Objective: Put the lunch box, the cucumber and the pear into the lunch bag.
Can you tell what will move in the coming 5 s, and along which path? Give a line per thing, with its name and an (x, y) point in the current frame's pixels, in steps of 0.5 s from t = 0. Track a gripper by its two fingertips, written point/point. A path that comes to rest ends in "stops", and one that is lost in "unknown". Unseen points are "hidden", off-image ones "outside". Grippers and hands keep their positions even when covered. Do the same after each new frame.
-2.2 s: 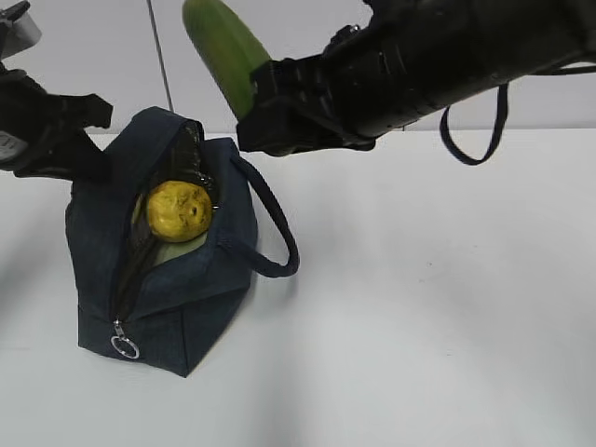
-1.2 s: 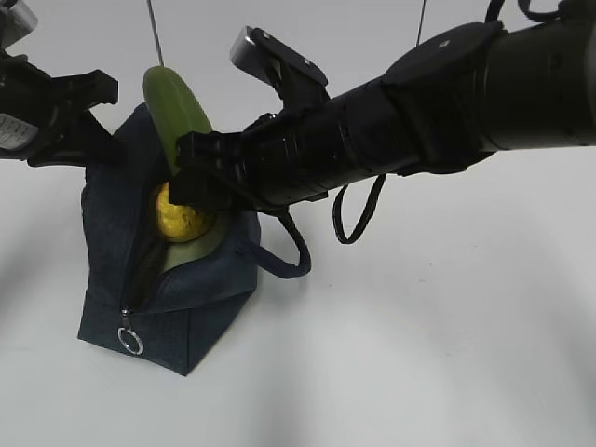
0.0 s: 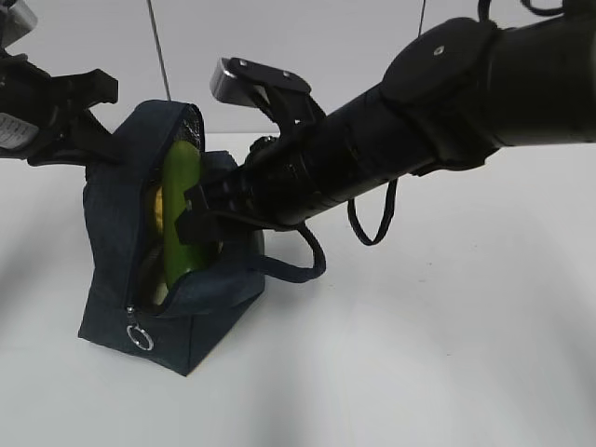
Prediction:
green cucumber: (184, 220) (181, 228) (182, 225) (177, 241) (177, 242) (177, 242) (177, 242) (181, 240) (188, 235) (245, 203) (261, 214)
dark blue lunch bag: (170, 240) (168, 240) (164, 244) (164, 245) (164, 245) (164, 245) (164, 245) (167, 243) (171, 240) (231, 216) (249, 223)
yellow pear: (177, 210) (177, 209) (175, 208) (173, 209) (173, 210) (173, 210) (173, 210) (173, 209) (174, 209) (227, 196) (243, 202)
robot's left gripper: (121, 159)/(122, 158) (120, 160)/(121, 160) (123, 181)/(123, 181) (124, 186)/(125, 186) (128, 184)/(128, 184) (127, 182)/(128, 182) (127, 180)/(128, 180) (127, 178)/(127, 178) (134, 172)/(134, 172) (192, 162)/(192, 162) (207, 155)/(207, 155)
robot's right gripper: (180, 231)/(220, 224) (195, 164)/(236, 153) (228, 159)/(267, 150) (234, 168)/(275, 163) (244, 141)/(286, 138) (232, 164)/(263, 160) (216, 173)/(247, 170) (232, 181)/(240, 180) (249, 177)/(250, 176) (287, 126)/(288, 126) (323, 132)/(324, 132)

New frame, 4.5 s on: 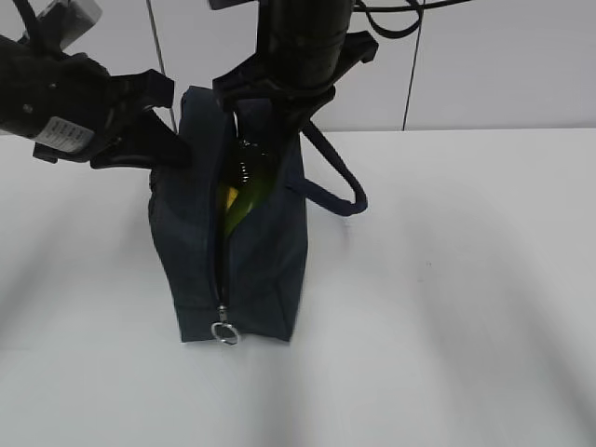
green cucumber: (244, 203) (261, 213) (277, 223) (285, 243) stops
dark blue lunch bag: (230, 216) (248, 223) (266, 230) (274, 240) (277, 244) stops
yellow pear: (226, 196) (242, 202) (258, 209) (264, 214) stops
robot's left gripper: (191, 162)/(191, 161) (206, 155)/(206, 155) (223, 167)/(223, 167) (217, 171)/(227, 167) (184, 158)/(214, 152) (150, 204)/(178, 206) (132, 232)/(153, 236) (113, 285)/(134, 292) (117, 256)/(137, 262) (151, 198)/(171, 200) (173, 242)/(192, 249)
robot's right gripper: (285, 128)/(286, 128) (323, 129)/(324, 129) (328, 146)/(329, 146) (325, 156)/(336, 151) (320, 128)/(353, 115) outside (497, 44)/(542, 27) (545, 183)/(584, 159) (504, 223)/(543, 199) (486, 263)/(511, 237) (438, 348)/(457, 320)

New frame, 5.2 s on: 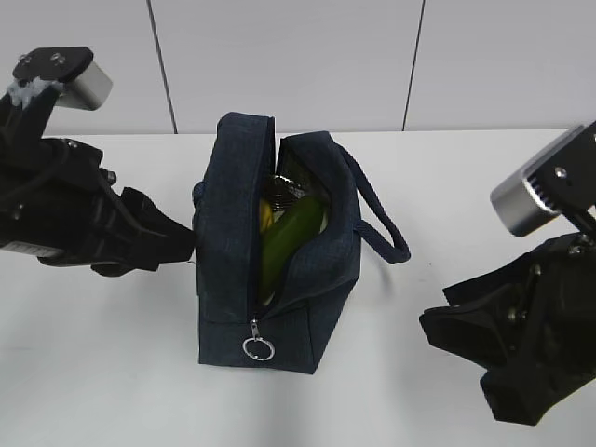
robot's left gripper: (173, 240)/(193, 247) (184, 230)/(204, 235) (192, 243)/(215, 246) (198, 235)/(222, 236) (209, 226)/(232, 226) (219, 259)/(240, 261) (228, 254)/(229, 254) (228, 249)/(228, 249) (226, 240)/(227, 240) stops
robot's right gripper: (427, 333)/(448, 308) (398, 360)/(420, 338) (394, 358)/(415, 338) (392, 351)/(413, 330) (393, 348)/(412, 330) (394, 349)/(412, 331) (394, 349)/(412, 331) (348, 380)/(362, 355) (321, 381)/(333, 358) (316, 355)/(331, 337) (315, 336)/(333, 328)

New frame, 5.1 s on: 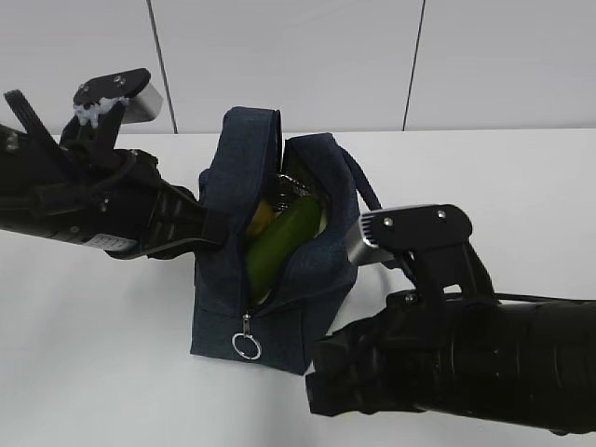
robot's right gripper: (314, 360)/(333, 352) outside (442, 423)/(454, 402) (336, 401)/(350, 381) outside/(293, 429) (260, 421)/(278, 394) (260, 383)/(279, 359) (244, 379)/(262, 355) (253, 372)/(271, 349) (246, 368)/(264, 345) (243, 370)/(259, 348)

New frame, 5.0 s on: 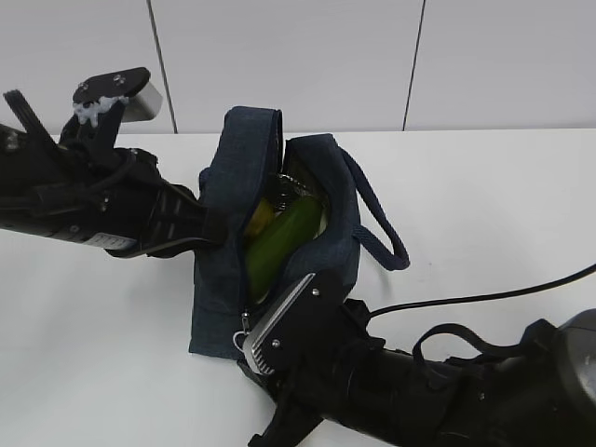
green cucumber: (279, 247) (279, 247) (279, 247) (279, 247) (278, 246) (277, 245) (276, 243) (270, 239) (268, 237) (272, 238) (276, 238)
robot's left gripper: (226, 238)/(226, 238) (226, 238)/(226, 238) (226, 238)/(226, 238) (227, 242)/(227, 242) (227, 241)/(227, 241) (226, 240)/(227, 240) (226, 240)/(227, 240) (228, 238)/(228, 238) (228, 238)/(229, 238) (212, 247)/(235, 252) (207, 270)/(231, 277)
robot's right gripper: (243, 370)/(259, 348) (250, 360)/(252, 358) (251, 360)/(251, 360) (248, 360)/(248, 360) (256, 349)/(256, 349) (253, 319)/(253, 319) (259, 293)/(259, 293) (265, 262)/(265, 262) (269, 257)/(269, 257) (269, 253)/(269, 253) (268, 247)/(268, 247)

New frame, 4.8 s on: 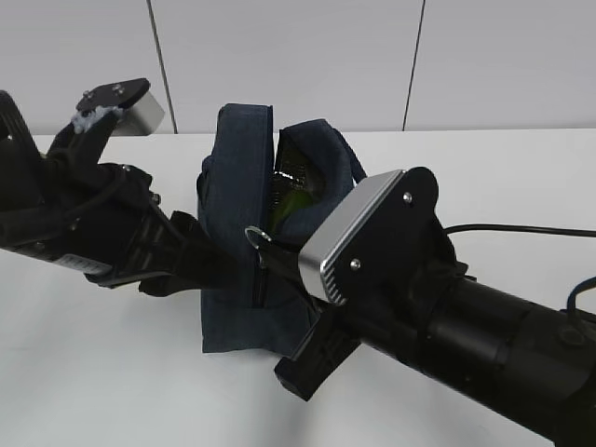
dark blue lunch bag: (274, 233) (273, 233) (270, 235) (267, 240) (264, 246) (266, 249) (268, 250) (269, 250) stops
robot's left gripper: (209, 271)/(234, 277) (218, 282)/(241, 288) (233, 290)/(234, 290) (230, 300)/(230, 301) (225, 320)/(226, 320) (216, 330)/(217, 330) (215, 331)/(215, 331) (212, 332)/(213, 332) (212, 333)/(212, 333) (210, 336)/(210, 336) (209, 338)/(209, 338)
robot's right gripper: (268, 251)/(268, 251) (265, 247)/(265, 247) (264, 246)/(264, 246) (264, 233)/(264, 233) (264, 208)/(264, 208) (285, 193)/(285, 193) (282, 188)/(282, 188) (284, 166)/(284, 166) (297, 150)/(297, 150) (290, 141)/(290, 141) (290, 125)/(290, 125)

